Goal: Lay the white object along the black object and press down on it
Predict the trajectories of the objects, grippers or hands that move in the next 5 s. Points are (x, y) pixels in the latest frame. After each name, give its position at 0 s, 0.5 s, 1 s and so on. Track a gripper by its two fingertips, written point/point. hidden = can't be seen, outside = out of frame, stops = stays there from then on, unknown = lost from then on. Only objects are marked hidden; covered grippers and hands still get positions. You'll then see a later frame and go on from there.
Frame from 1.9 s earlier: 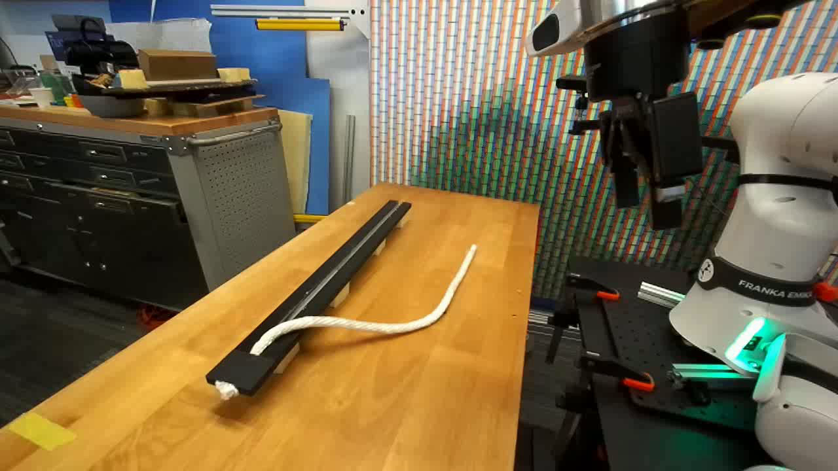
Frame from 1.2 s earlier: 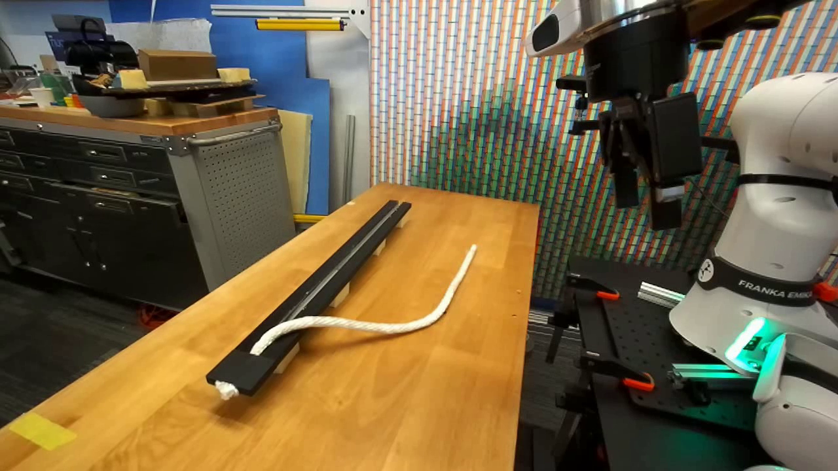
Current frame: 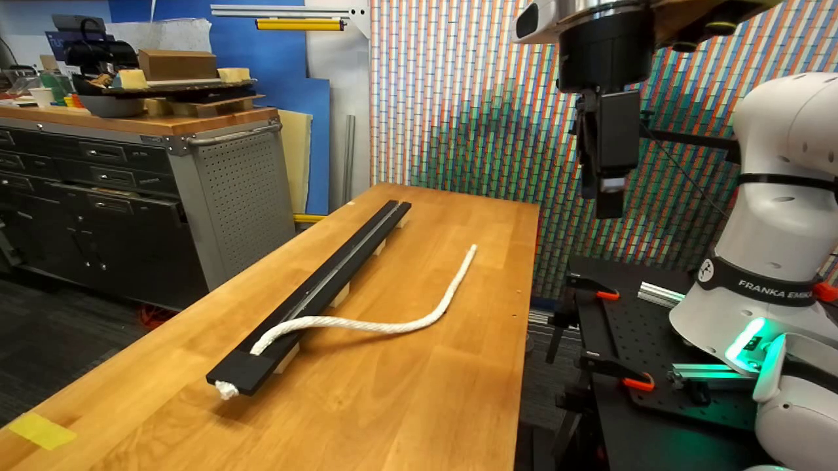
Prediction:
gripper: (590, 197)/(606, 215) (522, 175)/(502, 180) (468, 166)/(425, 160) (445, 175)/(393, 164) (446, 178)/(394, 168) (445, 181)/(393, 171) (444, 185)/(397, 173) (441, 187)/(400, 172) (463, 195)/(425, 187) (470, 202)/(430, 198) (465, 220)/(427, 213)

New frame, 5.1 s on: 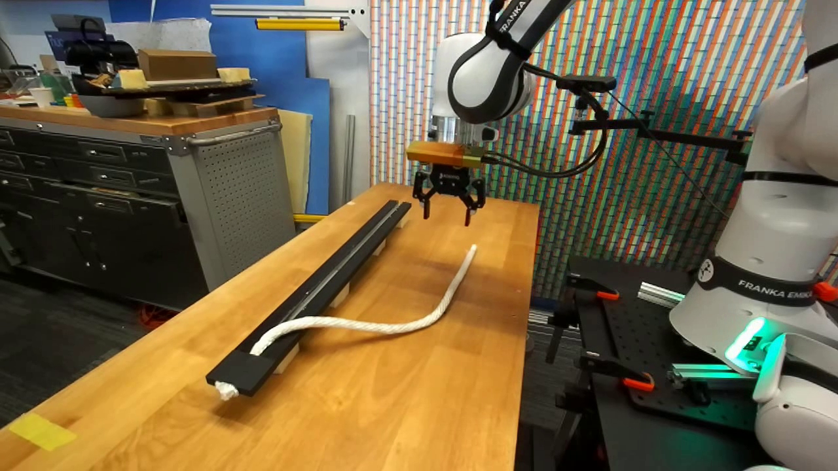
white rope: (371, 326) (371, 326) (371, 326) (371, 326) (371, 326) (371, 326) (372, 326) (374, 318) (370, 300) (362, 284) (347, 265)
gripper: (466, 225)/(428, 219) (472, 232)/(436, 226) (474, 238)/(439, 232) (480, 249)/(446, 243) (478, 254)/(455, 250) (467, 253)/(463, 253) (458, 244)/(454, 243) (444, 209)/(440, 208) (428, 171)/(424, 169) (413, 137)/(410, 135) (400, 107)/(396, 104)

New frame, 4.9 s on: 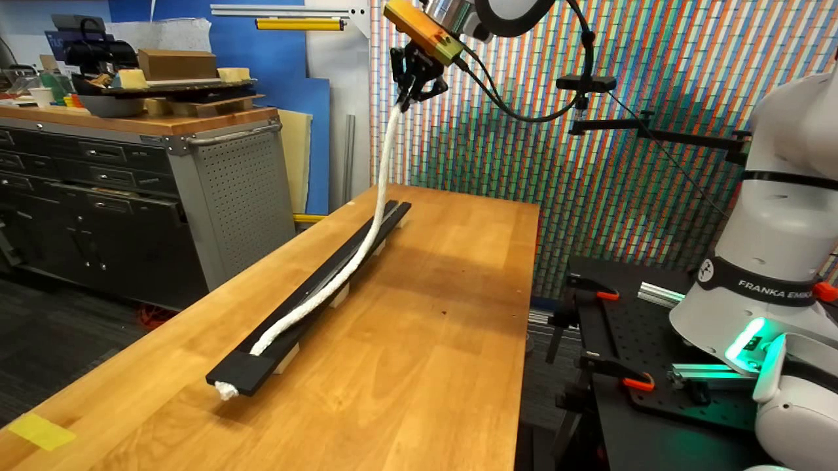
white rope: (348, 266) (342, 263) (340, 263) (338, 264) (335, 266) (333, 269) (331, 271) (329, 273) stops
gripper: (402, 111)/(398, 108) (388, 104)/(385, 101) (374, 113)/(371, 110) (371, 116)/(368, 113) (369, 145)/(366, 142) (378, 149)/(375, 146) (390, 160)/(387, 158) (388, 171)/(385, 169) (391, 176)/(387, 175) (390, 182)/(387, 181) (395, 188)/(392, 187)

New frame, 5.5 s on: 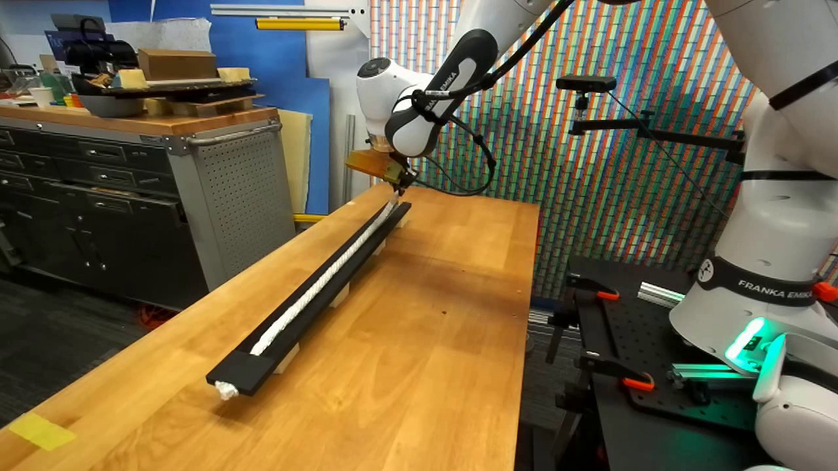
gripper: (401, 193)/(398, 192) (402, 199)/(399, 198) (400, 199)/(397, 197) (400, 199)/(396, 198) (402, 200)/(395, 197) (409, 199)/(388, 191) (399, 186)/(371, 176) (379, 170)/(345, 158) (378, 179)/(334, 170) (399, 196)/(351, 193) (438, 204)/(395, 208)

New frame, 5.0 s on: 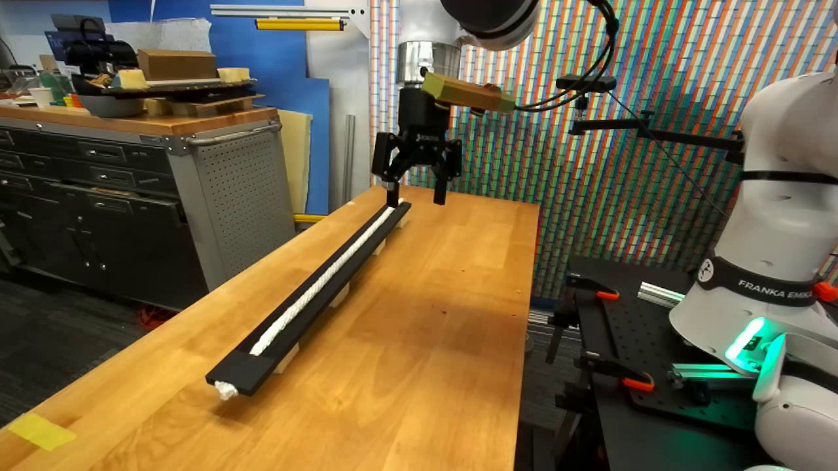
gripper: (438, 204)/(395, 208) (438, 207)/(396, 211) (434, 196)/(393, 203) (409, 152)/(371, 166) (345, 160)/(300, 178) (286, 179)/(232, 199) (249, 220)/(187, 247) (226, 256)/(157, 290) (237, 267)/(172, 302) (243, 276)/(180, 311) (251, 278)/(190, 314)

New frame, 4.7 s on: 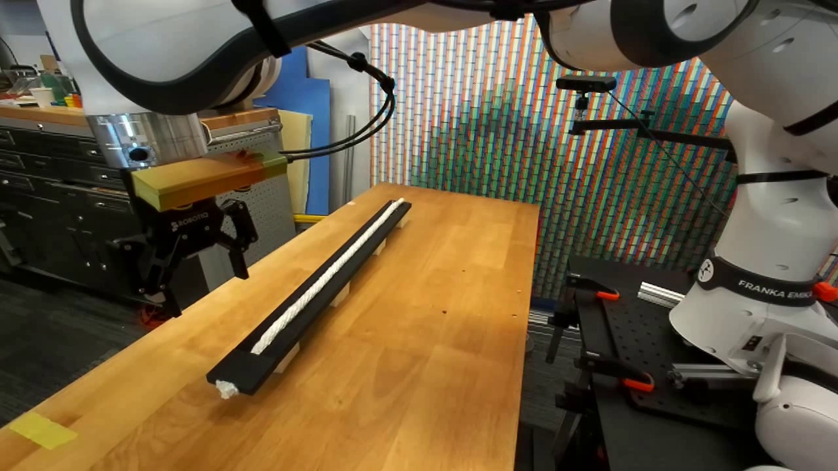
gripper: (242, 276)/(180, 310) (260, 284)/(200, 322) (262, 282)/(203, 321) (264, 283)/(205, 322) (269, 276)/(211, 314) (277, 274)/(221, 310) (279, 289)/(244, 314) (266, 307)/(263, 310) (265, 318)/(264, 319) (272, 319)/(272, 319) (277, 323)/(277, 323)

